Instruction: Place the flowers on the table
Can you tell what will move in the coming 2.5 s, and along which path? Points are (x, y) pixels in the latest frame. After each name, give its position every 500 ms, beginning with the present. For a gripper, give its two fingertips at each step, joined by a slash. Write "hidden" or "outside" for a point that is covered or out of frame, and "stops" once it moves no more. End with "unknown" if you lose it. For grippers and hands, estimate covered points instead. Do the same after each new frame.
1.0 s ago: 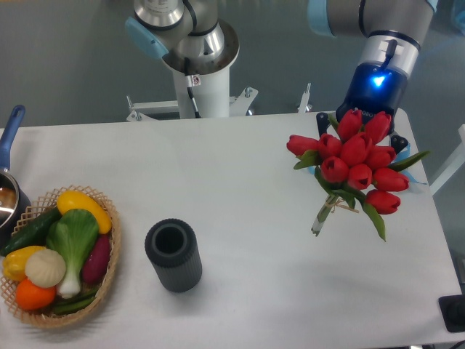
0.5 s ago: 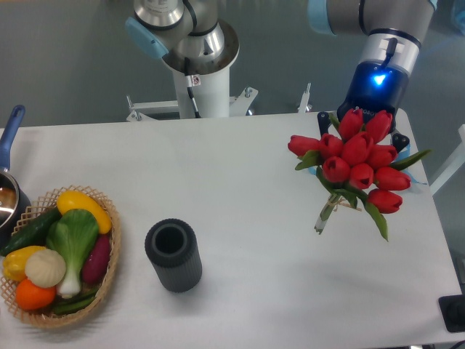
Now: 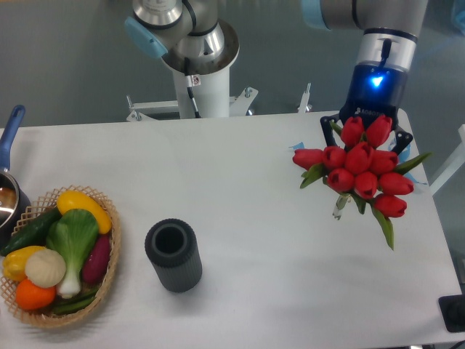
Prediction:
red tulip bouquet: (360, 172) (341, 211) (331, 230) (324, 250) (318, 258) (318, 258)
gripper: (360, 189)/(341, 185) (354, 211)/(337, 207) (353, 217)/(340, 212) (338, 239)/(327, 232) (345, 246)/(312, 225) (398, 185)/(354, 172)

